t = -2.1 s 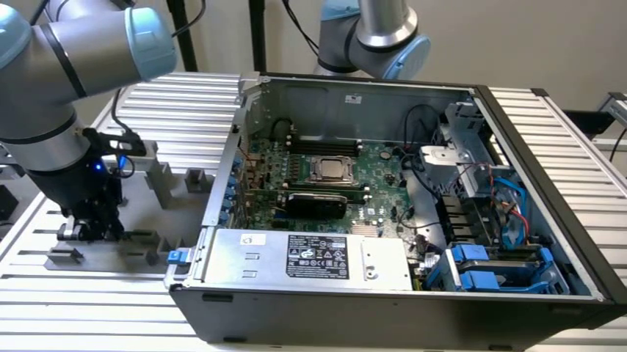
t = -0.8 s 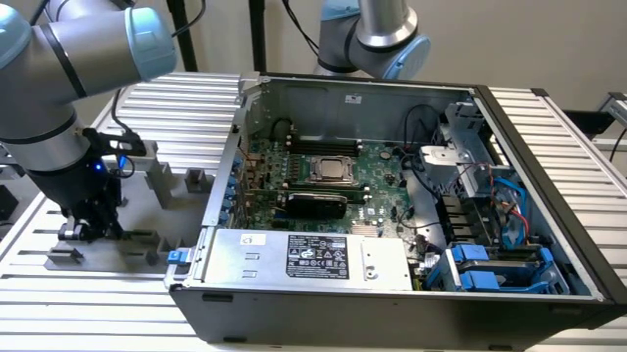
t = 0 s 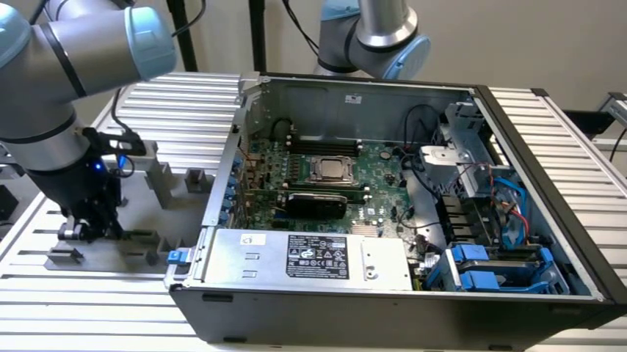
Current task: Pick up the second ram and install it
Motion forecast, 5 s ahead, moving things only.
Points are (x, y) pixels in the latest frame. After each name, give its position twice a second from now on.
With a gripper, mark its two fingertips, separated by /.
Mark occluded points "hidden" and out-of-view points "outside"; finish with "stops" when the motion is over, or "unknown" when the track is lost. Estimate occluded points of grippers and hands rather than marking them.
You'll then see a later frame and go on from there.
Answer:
green RAM stick: (109, 238) (105, 232) (101, 226) (95, 218) (89, 209) (84, 199) (79, 189) (75, 178) (76, 166) (85, 153) (98, 141)
gripper: (114, 236)/(113, 238) (113, 234)/(112, 236) (109, 228)/(108, 230) (103, 219)/(102, 221) (97, 209)/(96, 211) (91, 199)/(90, 201) (86, 188)/(84, 190) (83, 176)/(81, 179) (86, 164)/(84, 166) (96, 151)/(95, 153) (109, 137)/(108, 139)

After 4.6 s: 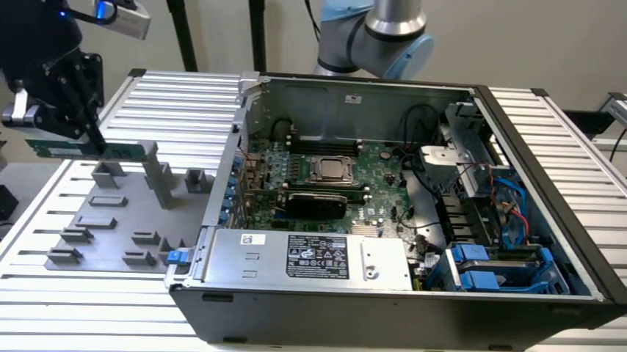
green RAM stick: (86, 151) (101, 139) (117, 131) (136, 128) (158, 126) (180, 125) (201, 124) (223, 123) (244, 122) (264, 122) (284, 122)
gripper: (99, 148)/(97, 150) (112, 135)/(111, 137) (129, 127)/(128, 129) (149, 125)/(148, 127) (171, 124)/(170, 127) (192, 124)/(191, 126) (213, 122)/(212, 124) (234, 121)/(233, 123) (254, 121)/(254, 122) (274, 121)/(274, 123) (293, 122)/(293, 124)

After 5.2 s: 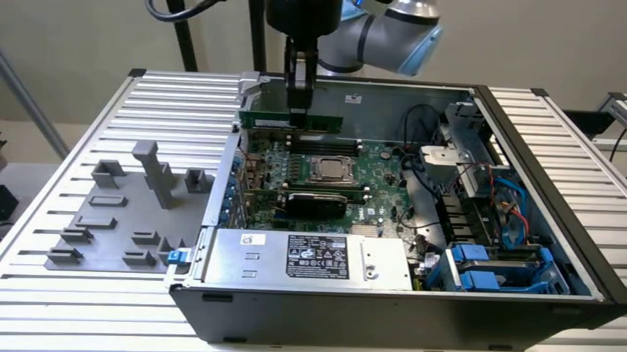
green RAM stick: (291, 122) (306, 122) (319, 122) (330, 121) (332, 122) (335, 123) (336, 123) (336, 123) (335, 126) (335, 129) (334, 133)
gripper: (299, 122)/(299, 124) (315, 122)/(315, 124) (327, 122)/(328, 124) (336, 122)/(336, 123) (341, 123)/(341, 125) (341, 124)/(341, 126) (341, 124)/(341, 126) (341, 124)/(341, 126) (341, 125)/(341, 127) (340, 130)/(340, 132) (339, 135)/(339, 136)

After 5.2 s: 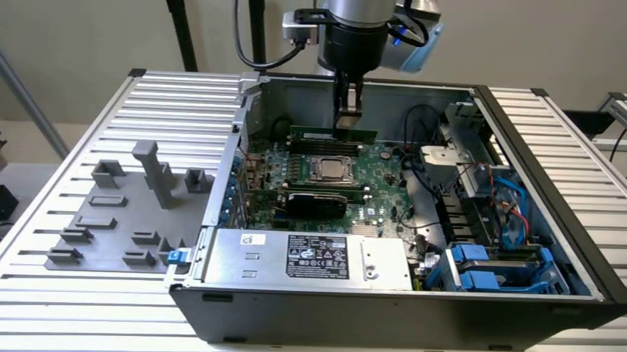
green RAM stick: (333, 135) (332, 139) (331, 143) (330, 147) (329, 152) (328, 156) (328, 161) (328, 165) (327, 170) (327, 174) (327, 177)
gripper: (338, 137)/(339, 138) (338, 141)/(338, 143) (337, 145)/(337, 147) (336, 150)/(336, 151) (335, 154)/(335, 155) (334, 158)/(334, 160) (334, 164)/(334, 165) (333, 168)/(333, 169) (333, 172)/(333, 173) (332, 176)/(332, 177) (332, 179)/(332, 181)

